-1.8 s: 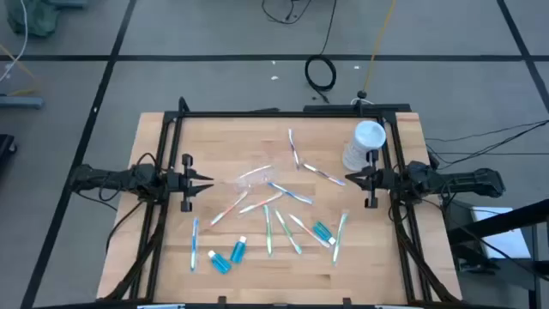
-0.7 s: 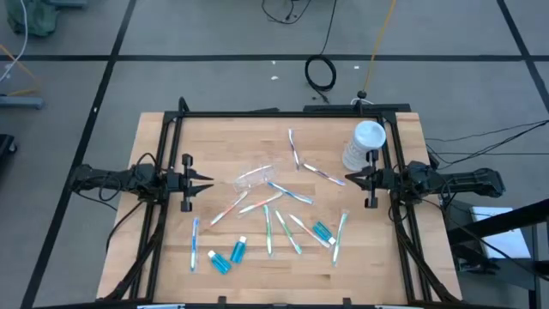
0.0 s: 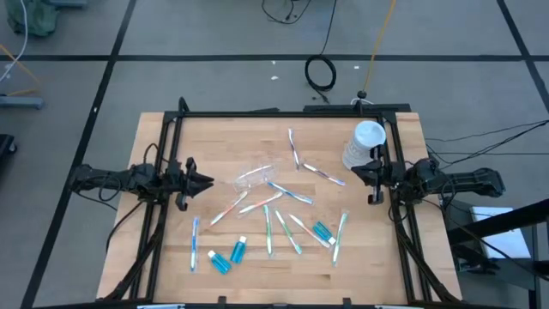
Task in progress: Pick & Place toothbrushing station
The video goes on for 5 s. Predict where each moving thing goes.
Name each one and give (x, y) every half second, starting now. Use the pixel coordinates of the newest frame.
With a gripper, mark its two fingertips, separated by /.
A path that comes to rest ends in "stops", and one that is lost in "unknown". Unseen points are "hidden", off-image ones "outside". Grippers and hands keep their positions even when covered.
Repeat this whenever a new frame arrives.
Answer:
blue wrapped toothbrush: (194, 245) (194, 245) (194, 245) (194, 245) (194, 245) (194, 245) (193, 245) (192, 245) (205, 220) (222, 188) (234, 169)
robot's left gripper: (214, 180)/(214, 184) (206, 158)/(205, 161) (209, 155)/(210, 158) (212, 175)/(216, 181) (197, 212)/(205, 217) (189, 227)/(198, 231) (187, 229)/(196, 233) (192, 233)/(196, 235) (206, 220)/(206, 220) (221, 159)/(221, 159) (233, 154)/(233, 154)
robot's right gripper: (350, 171)/(350, 171) (350, 170)/(350, 170) (349, 166)/(350, 161) stops

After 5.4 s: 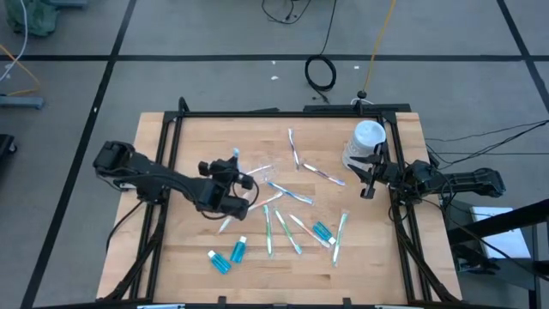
robot's left gripper: (236, 156)/(237, 157) (234, 160)/(236, 161) (230, 158)/(239, 162) (226, 160)/(234, 165) (218, 162)/(223, 166) stops
robot's right gripper: (347, 167)/(348, 161) (347, 167)/(348, 161) (347, 167)/(348, 161) (346, 168)/(347, 162) (342, 172)/(343, 166) (305, 182)/(306, 176) (293, 167)/(296, 163) (291, 160)/(294, 157) (270, 152)/(272, 147) (278, 141)/(282, 135) (283, 143)/(290, 137)

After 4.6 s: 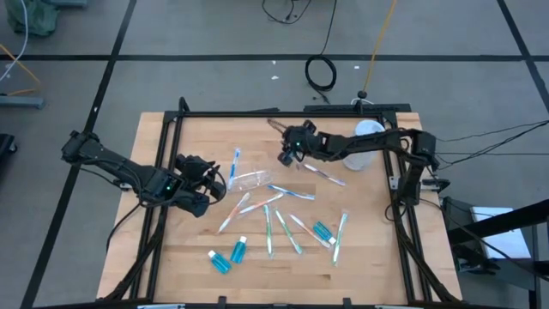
purple wrapped toothbrush: (293, 149) (293, 149) (293, 149) (293, 142) (259, 144) (287, 189) (298, 189) (305, 190) (306, 189) (307, 188) (305, 184)
dark purple wrapped toothbrush: (323, 174) (323, 174) (323, 174) (335, 173) stops
robot's right gripper: (280, 140)/(286, 133) (284, 145)/(290, 139) (287, 145)/(289, 142) (283, 134)/(283, 134) (264, 139)/(264, 139) (261, 152)/(261, 152) (273, 172)/(273, 169) (292, 189)/(294, 180) (294, 189)/(296, 181) (298, 189)/(300, 183) (294, 180)/(294, 179)

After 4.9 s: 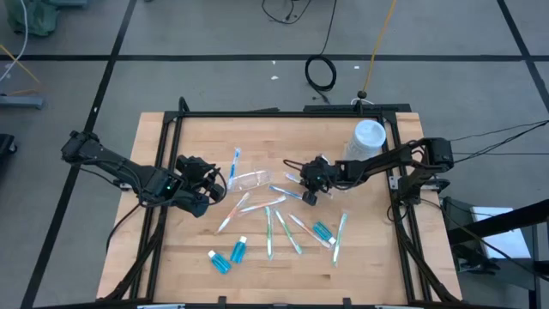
purple wrapped toothbrush: (309, 186) (289, 177) (269, 168) (259, 164) (262, 168) (265, 161) stops
robot's left gripper: (217, 164)/(221, 168) (217, 165)/(221, 169) (217, 166)/(221, 169) (217, 168)/(221, 172) (217, 169)/(221, 173) (218, 171)/(221, 175) (218, 177)/(222, 181) (216, 193)/(220, 197) (236, 233)/(238, 237) (243, 241)/(244, 245) (243, 232)/(247, 240)
robot's right gripper: (298, 182)/(298, 182) (283, 155)/(283, 155) (266, 157)/(266, 157) (258, 158)/(258, 158) (260, 164)/(260, 163) (264, 156)/(268, 151) (267, 156)/(273, 146) (288, 159)/(293, 150) (286, 166)/(289, 157) stops

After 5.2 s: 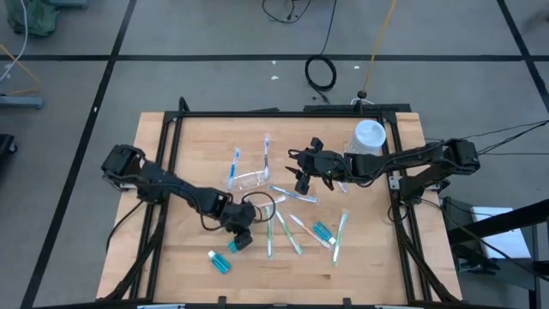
small blue mouthwash bottle: (239, 241) (239, 242) (239, 239) (242, 230) (246, 190) (249, 164) (251, 166) (253, 169) (253, 171) stops
robot's left gripper: (245, 229)/(249, 239) (247, 231)/(251, 242) (244, 232)/(247, 239) (256, 226)/(258, 230) (257, 163)/(261, 168) (250, 152)/(256, 154) (251, 154)/(257, 157) (254, 156)/(260, 159) (252, 155)/(260, 160) (258, 168)/(264, 176) (249, 175)/(255, 182)

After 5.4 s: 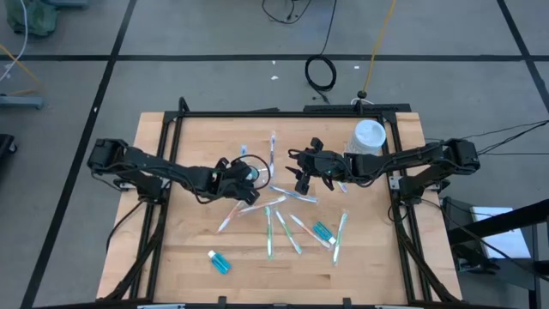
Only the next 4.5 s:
blue wrapped toothbrush: (240, 167) (240, 165) (239, 163) (238, 161) (234, 159) (233, 158) (233, 158) stops
clear plastic holder: (255, 175) (255, 174) (254, 172) (253, 169) (252, 164) (252, 163) (252, 162) (253, 162) (255, 161) (250, 159)
purple wrapped toothbrush: (272, 156) (272, 155) (271, 152) (269, 149) (267, 140) stops
small blue mouthwash bottle: (251, 173) (251, 172) (251, 169) (250, 167) (249, 160) hidden hidden hidden hidden hidden
robot's left gripper: (248, 170)/(255, 177) (244, 171)/(251, 178) (244, 169)/(249, 174) (247, 168)/(251, 171) (246, 162)/(250, 165) (249, 157)/(253, 160) (246, 155)/(251, 159) (245, 156)/(254, 163) (246, 159)/(252, 162) (240, 154)/(247, 159)

